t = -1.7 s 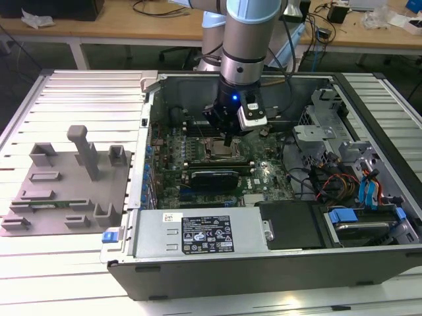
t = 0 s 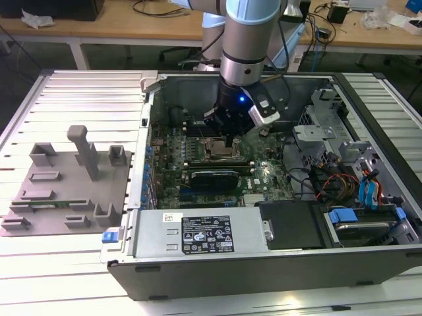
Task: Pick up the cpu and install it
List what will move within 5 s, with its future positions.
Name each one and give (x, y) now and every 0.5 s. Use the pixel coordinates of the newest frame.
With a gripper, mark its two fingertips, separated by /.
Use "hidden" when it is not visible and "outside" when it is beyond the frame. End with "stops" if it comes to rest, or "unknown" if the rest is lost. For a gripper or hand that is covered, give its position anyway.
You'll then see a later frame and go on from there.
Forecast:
gripper: (228, 145)/(228, 145) (224, 146)/(224, 146) (218, 146)/(218, 146) (213, 147)/(213, 147) (210, 148)/(210, 148) (210, 149)/(210, 149) (210, 150)/(210, 150) (210, 150)/(210, 151) (210, 149)/(210, 149) (210, 143)/(210, 143) (211, 142)/(211, 142)

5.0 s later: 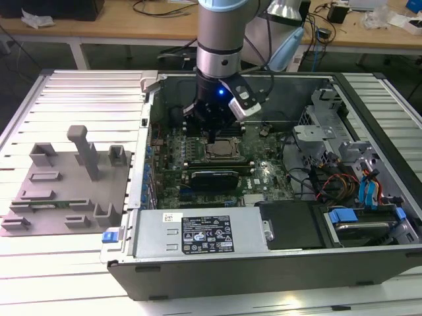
gripper: (211, 142)/(211, 142) (219, 141)/(219, 141) (224, 141)/(224, 141) (224, 140)/(224, 140) (224, 140)/(224, 140) (224, 140)/(224, 140) (224, 139)/(224, 139) (225, 134)/(225, 134) (226, 129)/(225, 129) (222, 129)/(221, 129) (209, 129)/(209, 129)

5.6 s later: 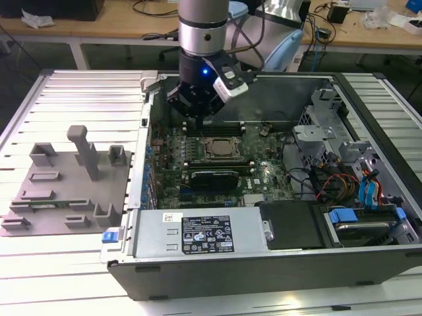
thin metal CPU socket locking lever: (198, 128) (198, 128) (198, 128) (198, 128) (198, 128) (199, 128) (201, 128) (206, 129) (214, 131) (218, 132) (218, 132)
gripper: (199, 129)/(199, 129) (195, 128)/(195, 128) (191, 122)/(191, 122) (188, 121)/(188, 121) (187, 120)/(187, 120) (190, 121)/(189, 121) (193, 121)/(193, 121) (200, 121)/(200, 121) (208, 121)/(208, 121) (209, 121)/(209, 121) (211, 123)/(211, 123)

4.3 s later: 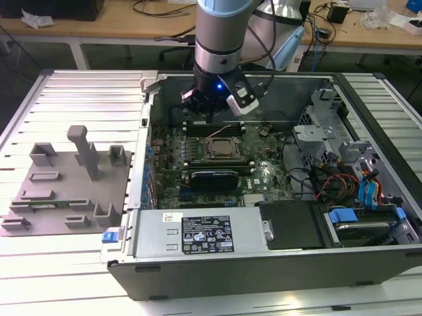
gripper: (209, 121)/(209, 121) (210, 122)/(210, 122) (212, 125)/(212, 125) (215, 130)/(215, 130) (217, 131)/(216, 131) (218, 131)/(218, 131) (219, 131)/(219, 131) (221, 131)/(221, 131) stops

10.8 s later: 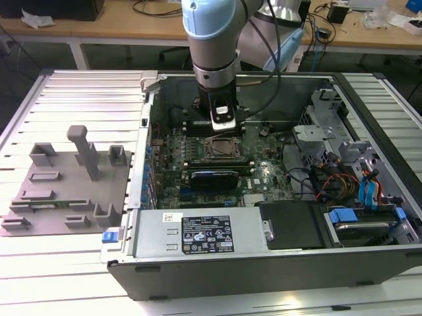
gripper: (223, 132)/(222, 132) (223, 133)/(223, 133) (224, 134)/(224, 134) (224, 136)/(224, 136) (225, 136)/(224, 136) (225, 135)/(225, 135) (226, 134)/(226, 134) (227, 140)/(227, 140) (227, 141)/(227, 141) (226, 145)/(226, 145) (225, 145)/(225, 145)

